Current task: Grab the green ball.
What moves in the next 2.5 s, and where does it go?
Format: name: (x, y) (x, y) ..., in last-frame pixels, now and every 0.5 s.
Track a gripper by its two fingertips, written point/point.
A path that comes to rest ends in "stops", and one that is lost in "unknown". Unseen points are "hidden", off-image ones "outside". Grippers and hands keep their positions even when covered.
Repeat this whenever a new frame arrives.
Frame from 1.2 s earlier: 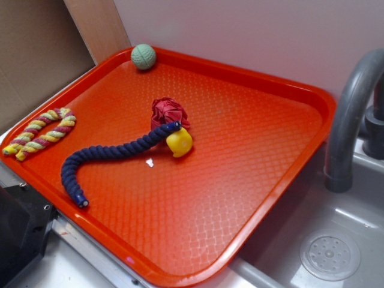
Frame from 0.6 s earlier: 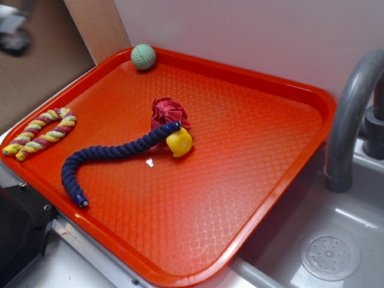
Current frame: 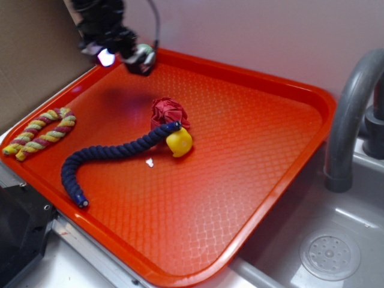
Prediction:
black robot gripper: (103, 64)/(137, 72) (127, 63)/(155, 71) (123, 60)/(152, 69) (120, 58)/(149, 67) (122, 60)/(143, 66) (125, 61)/(139, 65)

